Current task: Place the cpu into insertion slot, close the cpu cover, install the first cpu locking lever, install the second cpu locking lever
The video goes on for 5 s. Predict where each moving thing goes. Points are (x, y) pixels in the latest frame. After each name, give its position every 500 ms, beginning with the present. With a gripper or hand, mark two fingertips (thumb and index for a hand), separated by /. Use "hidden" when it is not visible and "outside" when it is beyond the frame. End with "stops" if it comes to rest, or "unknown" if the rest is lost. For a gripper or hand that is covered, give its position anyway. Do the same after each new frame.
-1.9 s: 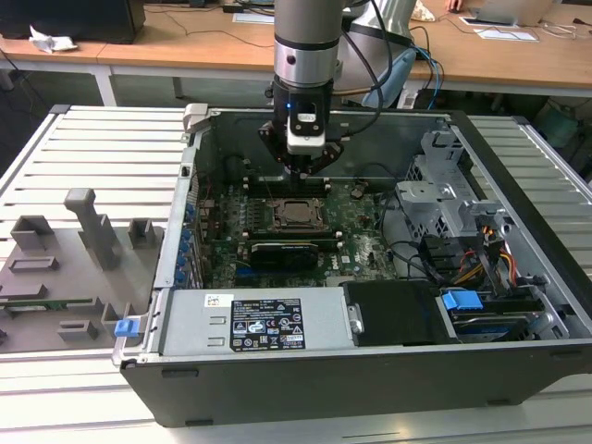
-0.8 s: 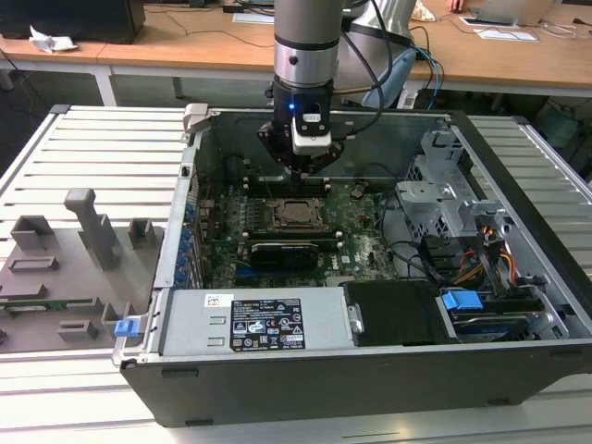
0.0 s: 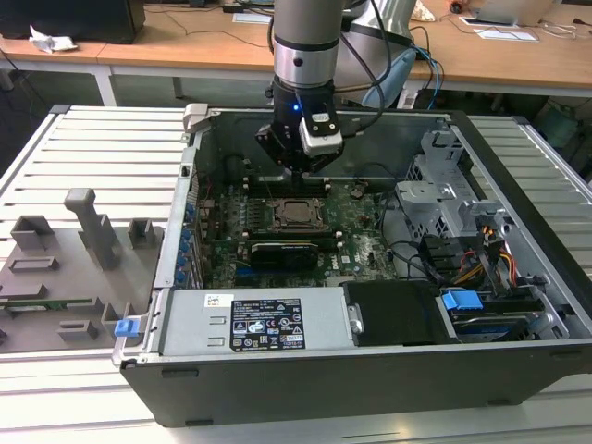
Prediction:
human hand: (464, 6)/(461, 8) (475, 6)/(472, 11) (478, 6)/(476, 11) (479, 6)/(476, 10) (479, 6)/(476, 10) (469, 6)/(463, 10) (461, 8)/(454, 11) stops
gripper: (298, 189)/(297, 188) (295, 188)/(295, 188) (294, 188)/(293, 188) (293, 188)/(293, 188) (294, 186)/(294, 186) (293, 187)/(293, 187) (288, 186)/(287, 186) (284, 186)/(283, 186) (278, 186)/(278, 186) (272, 187)/(271, 187) (264, 187)/(264, 187)

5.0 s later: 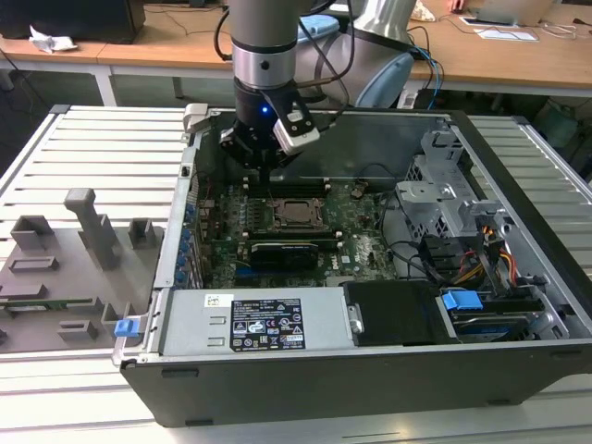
gripper: (264, 187)/(264, 187) (260, 187)/(259, 187) (257, 187)/(256, 187) (254, 186)/(254, 186) (254, 183)/(253, 183) (254, 181)/(253, 181) (254, 178)/(253, 178) (255, 177)/(254, 177) (258, 177)/(258, 177) stops

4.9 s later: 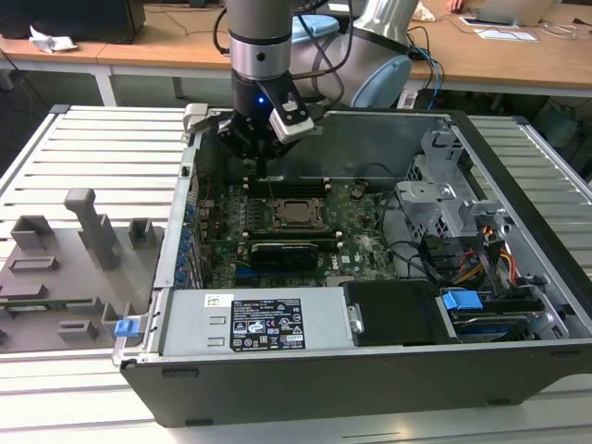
first metal CPU locking lever: (271, 188) (275, 188) (279, 188) (284, 189) (289, 190) (293, 191) stops
second metal CPU locking lever: (317, 212) (317, 212) (317, 212) (316, 212) (316, 212) (315, 212) (308, 215) (301, 217) stops
gripper: (261, 177)/(261, 177) (269, 177)/(268, 177) (279, 177)/(279, 177) (289, 177)/(289, 177) (289, 176)/(289, 176) (289, 177)/(289, 177) (289, 178)/(289, 178) (289, 178)/(289, 178) (291, 179)/(290, 179) stops

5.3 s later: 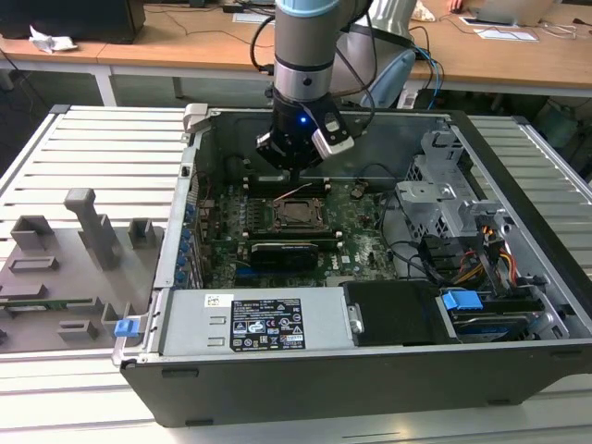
gripper: (294, 186)/(293, 186) (296, 186)/(296, 186) (303, 189)/(303, 189) (304, 192)/(304, 192) stops

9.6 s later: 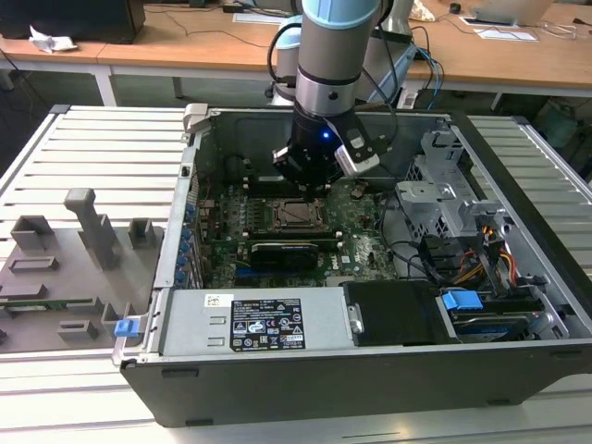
gripper: (309, 201)/(309, 201) (310, 206)/(310, 206) (311, 204)/(310, 204) (311, 206)/(310, 206) (311, 208)/(311, 208) (311, 209)/(311, 209) (311, 212)/(311, 212) (312, 218)/(312, 218) (309, 220)/(309, 220) (302, 221)/(302, 221) (300, 221)/(300, 221)

